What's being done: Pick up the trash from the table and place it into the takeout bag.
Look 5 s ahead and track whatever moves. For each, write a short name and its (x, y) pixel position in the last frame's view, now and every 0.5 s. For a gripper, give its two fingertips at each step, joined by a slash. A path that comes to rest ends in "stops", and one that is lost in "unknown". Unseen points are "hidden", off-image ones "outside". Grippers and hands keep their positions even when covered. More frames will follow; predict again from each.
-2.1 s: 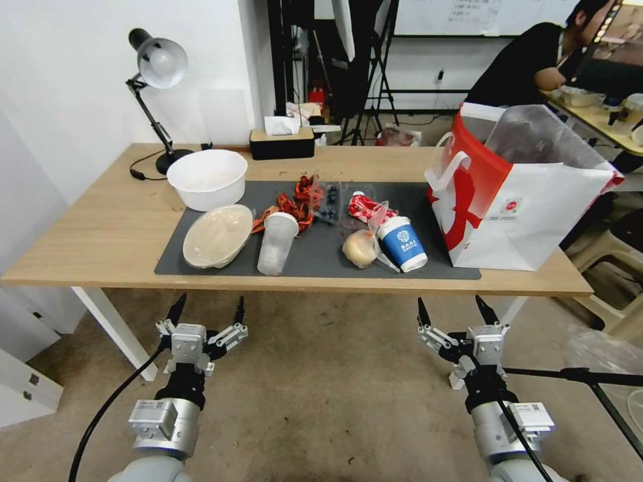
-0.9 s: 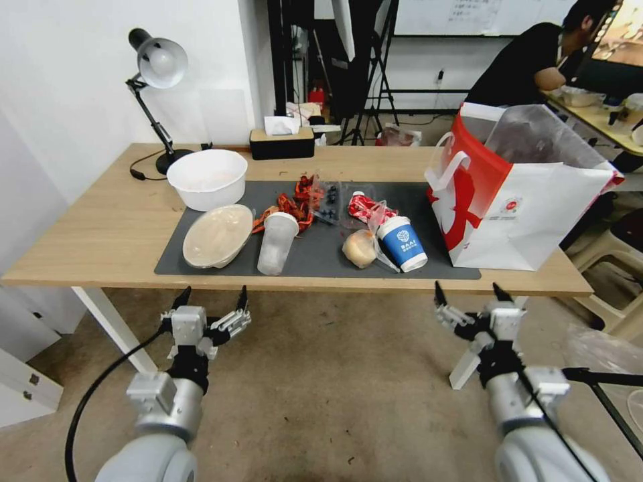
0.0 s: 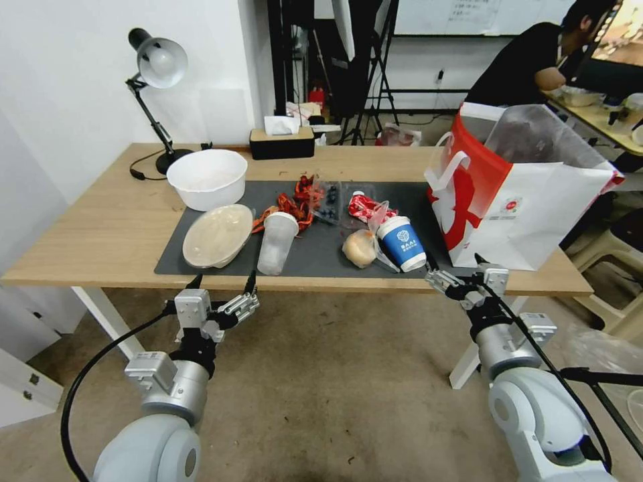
blue paper cup with white lid: (402, 244) (402, 244) (402, 244) (403, 243) (446, 191) (515, 105) (538, 112) hidden hidden hidden hidden
robot's right gripper: (474, 254)/(428, 251) (453, 250)/(411, 250) (433, 248)/(395, 248) (418, 252)/(398, 252) (417, 229)/(414, 229) (509, 116)/(507, 115) (551, 131)/(541, 127) (555, 129)/(522, 114) (484, 187)/(428, 194) (496, 265)/(443, 265) (482, 273)/(432, 270)

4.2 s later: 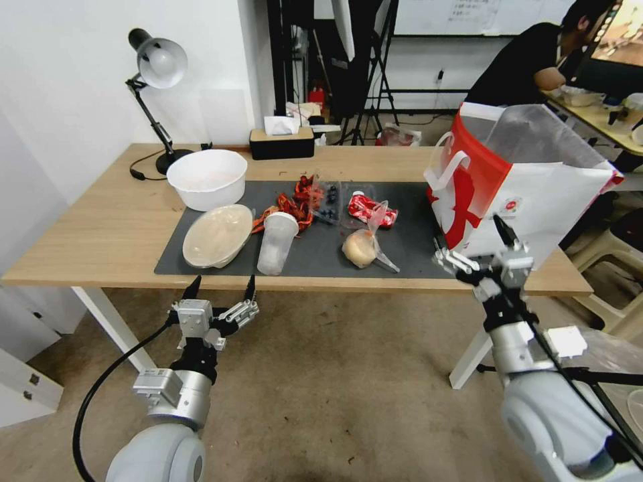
bun in clear plastic bag: (363, 246) (363, 246) (363, 246) (363, 246) (362, 245) (360, 240) (380, 217) (465, 129) (544, 121) hidden hidden
robot's right gripper: (495, 223)/(439, 228) (489, 285)/(438, 282) (465, 259)/(417, 257) (401, 237)/(359, 242) (378, 244)/(341, 250) (366, 246)/(349, 249) (374, 224)/(372, 224) (478, 118)/(476, 117) (556, 126)/(553, 125) (551, 143)/(537, 137) (567, 147)/(525, 130)

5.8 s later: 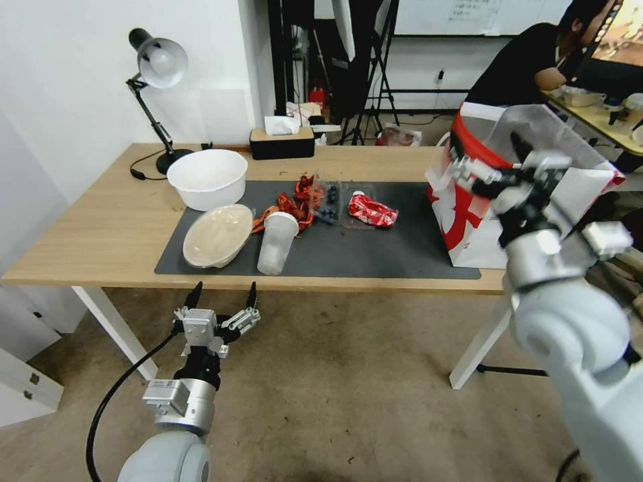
crushed red soda can: (373, 211) (373, 211) (373, 211) (373, 211) (373, 211) (372, 210) (371, 209) (370, 207) (367, 203) (367, 197) (398, 178)
robot's right gripper: (509, 138)/(450, 139) (492, 240)/(434, 243) (485, 283)/(432, 282) (466, 242)/(418, 240) (430, 210)/(389, 211) (403, 205)/(367, 206) (396, 213)/(361, 214) (393, 209)/(370, 210) (385, 209)/(372, 210) (380, 210)/(378, 210) (383, 191)/(380, 191)

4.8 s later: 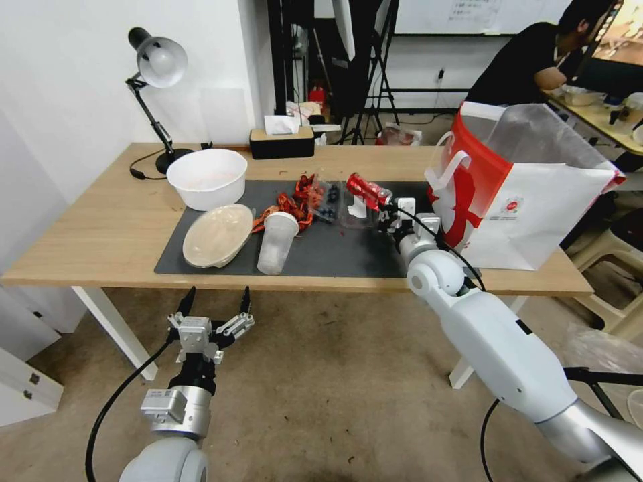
crushed red soda can: (370, 192) (440, 157) (511, 123) hidden hidden hidden hidden hidden hidden hidden hidden
robot's left gripper: (197, 288)/(248, 288) (198, 288)/(249, 289) (201, 288)/(252, 289) (203, 287)/(254, 288) (203, 286)/(254, 288) (202, 285)/(254, 286) (204, 284)/(255, 286) (204, 282)/(255, 285) (201, 252)/(249, 269) (192, 248)/(230, 273) (205, 251)/(221, 264)
robot's right gripper: (384, 204)/(381, 204) (402, 142)/(399, 142) (544, 104)/(539, 104) (561, 142)/(546, 142) (548, 96)/(503, 89) (480, 176)/(424, 184) (487, 270)/(433, 272) (486, 284)/(434, 283) (483, 279)/(432, 279) (480, 284)/(429, 283) (478, 285)/(427, 284)

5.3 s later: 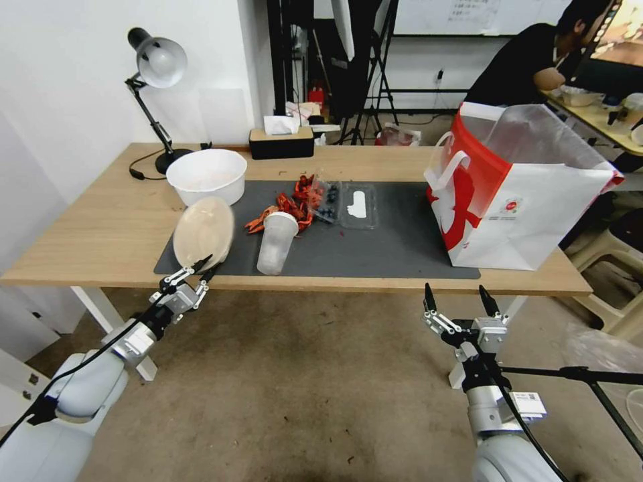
beige oval takeout container: (204, 234) (214, 230) (232, 203) (272, 178) (315, 152) (374, 126) (450, 101) (509, 96) (533, 111) (551, 116) (553, 117)
robot's left gripper: (213, 258)/(218, 262) (221, 251)/(221, 252) (235, 225)/(236, 225) (260, 186)/(261, 186) (306, 162)/(306, 163) (358, 132)/(358, 133) (443, 99)/(444, 100) (503, 93)/(504, 94) (521, 116)/(522, 117) (552, 115)/(553, 115) (527, 112)/(539, 123)
robot's right gripper: (478, 286)/(427, 285) (480, 290)/(429, 289) (480, 294)/(429, 292) (478, 292)/(428, 289) (479, 288)/(429, 285) (482, 285)/(432, 282) stops

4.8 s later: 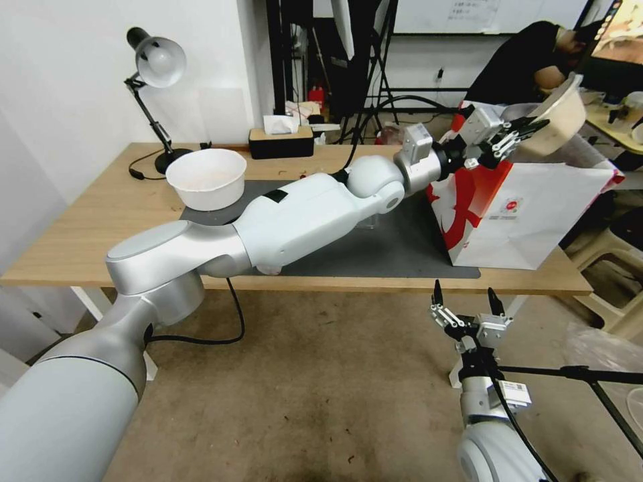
robot's left gripper: (543, 120)/(546, 123) (495, 89)/(521, 108) (369, 103)/(407, 120) (303, 131)/(340, 145) (257, 145)/(295, 155) (221, 163)/(262, 172) (199, 200)/(242, 207) (184, 227)/(227, 233) (171, 251)/(215, 256) (180, 266)/(224, 272) (223, 247)/(265, 255)

